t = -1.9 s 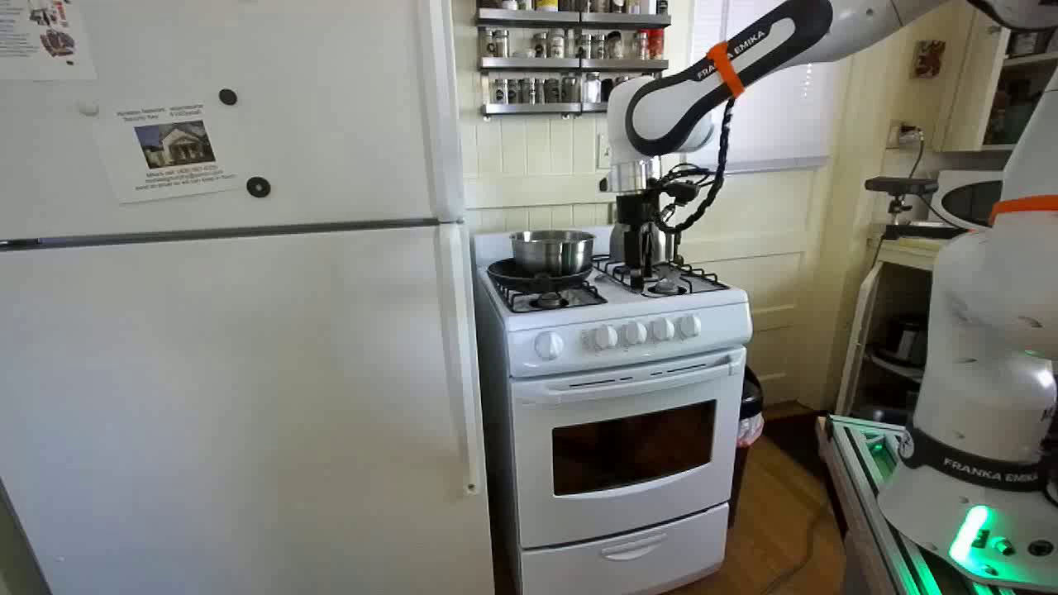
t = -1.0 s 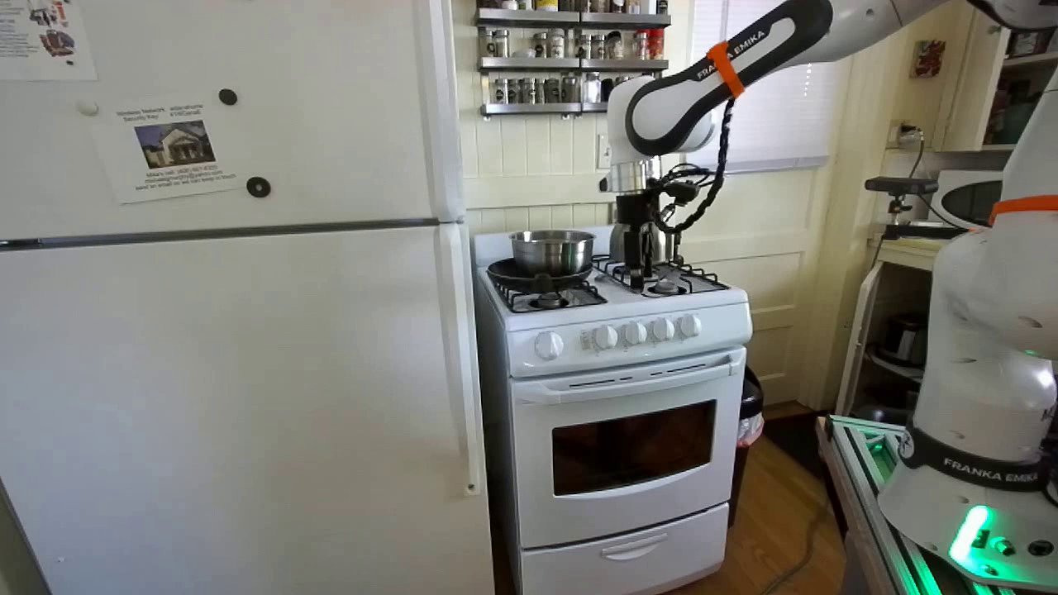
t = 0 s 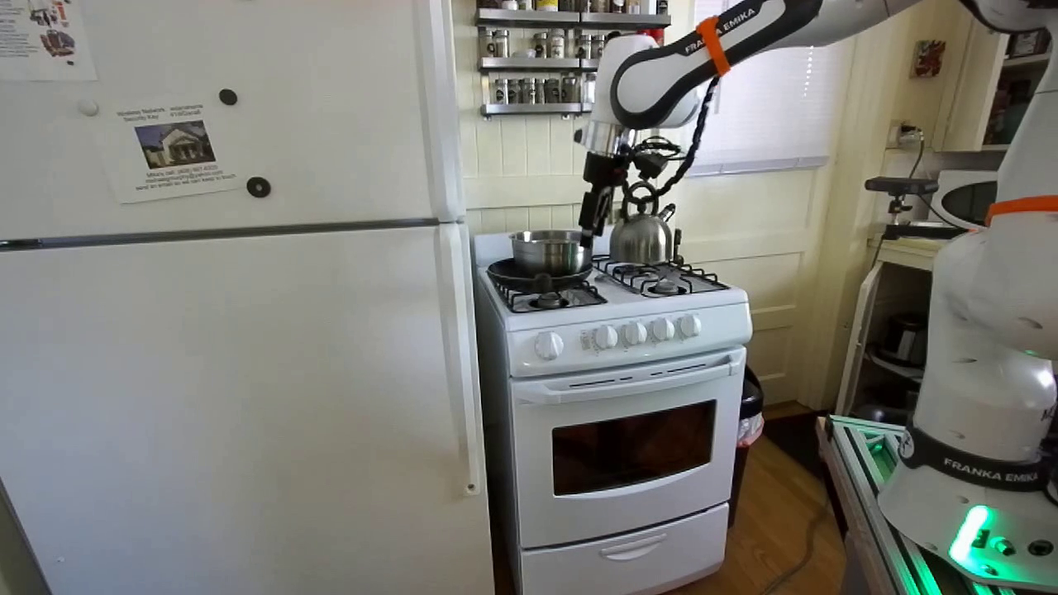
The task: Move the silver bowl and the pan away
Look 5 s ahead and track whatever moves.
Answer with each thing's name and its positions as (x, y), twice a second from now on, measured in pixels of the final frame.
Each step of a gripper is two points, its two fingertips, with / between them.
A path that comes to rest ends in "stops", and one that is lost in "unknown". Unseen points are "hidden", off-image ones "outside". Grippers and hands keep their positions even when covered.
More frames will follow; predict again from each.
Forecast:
silver bowl: (552, 255) (552, 255) (552, 255) (552, 255) (552, 255) (553, 253) (558, 243) (556, 222) (543, 189) (539, 196) (552, 214)
gripper: (597, 236)/(586, 248) (569, 208)/(562, 227) (564, 215)/(558, 234) (546, 222)/(540, 243) (550, 237)/(541, 259) (547, 250)/(543, 259) (546, 253)/(544, 255) (540, 223)/(539, 225) (523, 187)/(521, 190) (518, 198)/(517, 200) (532, 213)/(530, 215)

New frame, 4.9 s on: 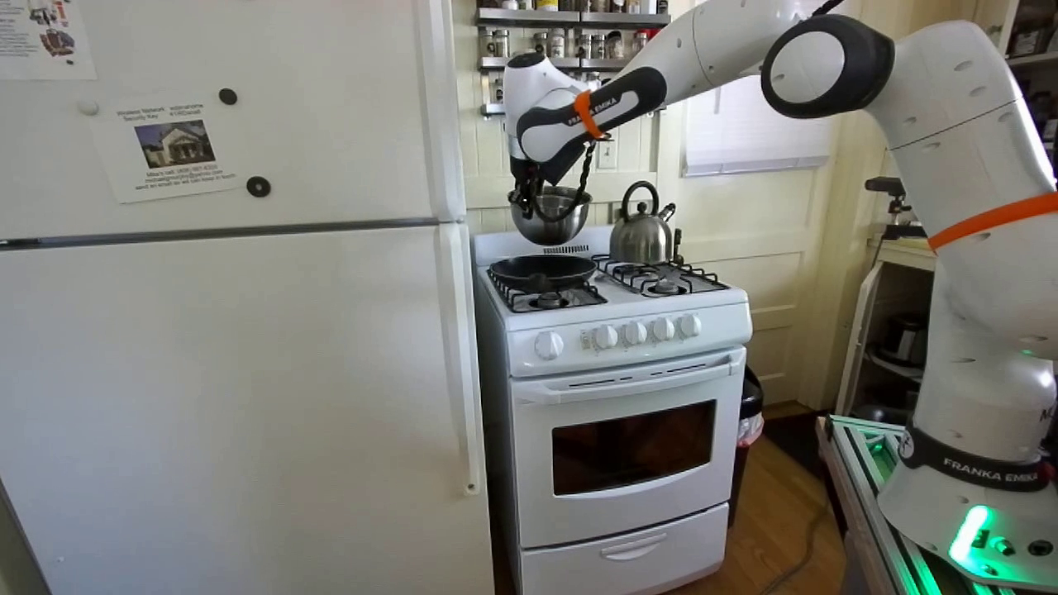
silver bowl: (549, 215) (570, 211) (590, 199) (616, 187) (659, 187) (670, 214) (680, 241) stops
gripper: (530, 214)/(528, 217) (548, 202)/(546, 205) (543, 206)/(540, 207) (588, 181)/(585, 184) (623, 187)/(620, 189) (634, 207)/(631, 209) (645, 239)/(642, 241) stops

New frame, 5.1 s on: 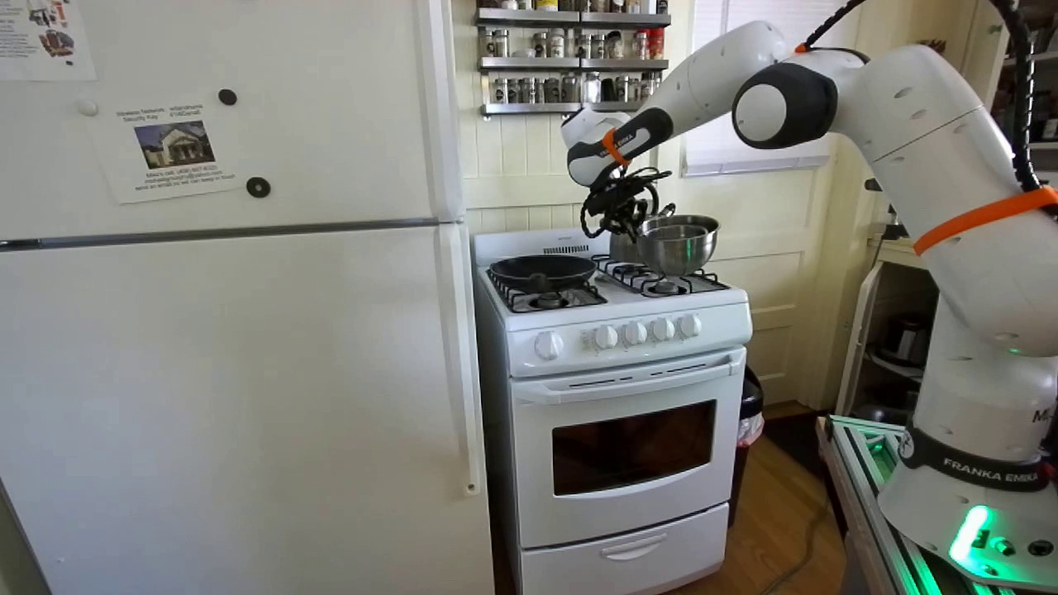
gripper: (640, 239)/(636, 241) (638, 239)/(634, 241) (647, 228)/(629, 236) (664, 212)/(634, 231) (657, 187)/(628, 208) (645, 169)/(619, 194) (659, 167)/(632, 193) (677, 168)/(646, 193) (661, 185)/(626, 208) (653, 195)/(613, 214) (623, 212)/(577, 224)

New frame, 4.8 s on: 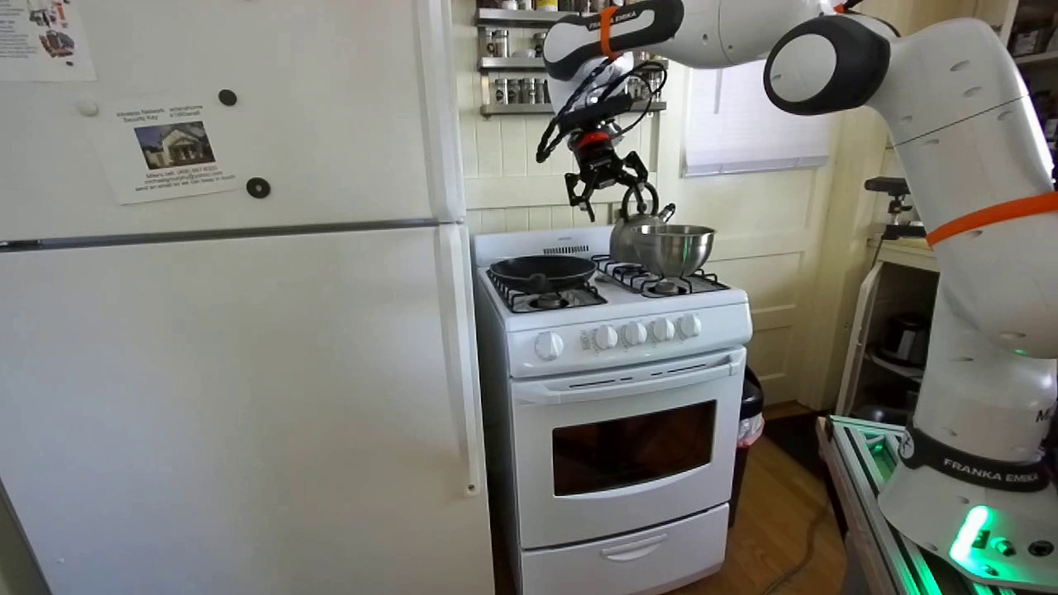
gripper: (640, 205)/(596, 220) (595, 225)/(548, 231) (571, 237)/(527, 237) (558, 259)/(517, 256) (574, 273)/(535, 272) (567, 288)/(527, 289) (566, 289)/(526, 291) (564, 288)/(523, 288) stops

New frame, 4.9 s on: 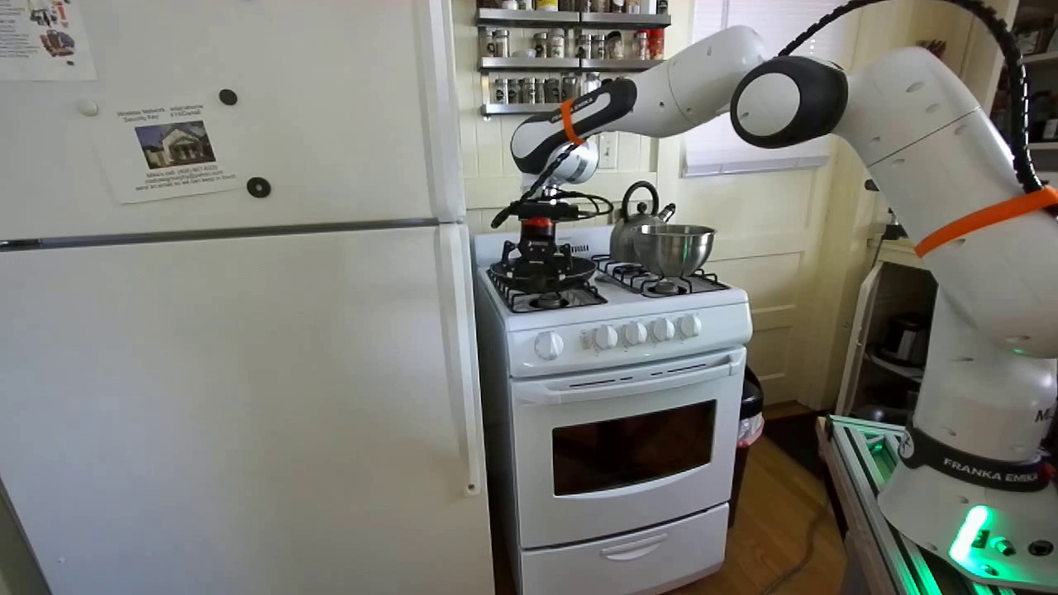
black frying pan: (542, 271) (542, 271) (542, 271) (541, 269) (534, 262) (527, 253) (520, 245) (527, 247) (532, 255) stops
gripper: (556, 292)/(517, 291) (555, 294)/(519, 293) (546, 296)/(525, 296) (546, 293)/(525, 292) (536, 264)/(516, 262) (522, 255)/(502, 252) (513, 252)/(495, 250) (529, 252)/(512, 253) (536, 264)/(518, 265) (527, 273)/(509, 274) (526, 269)/(509, 269)

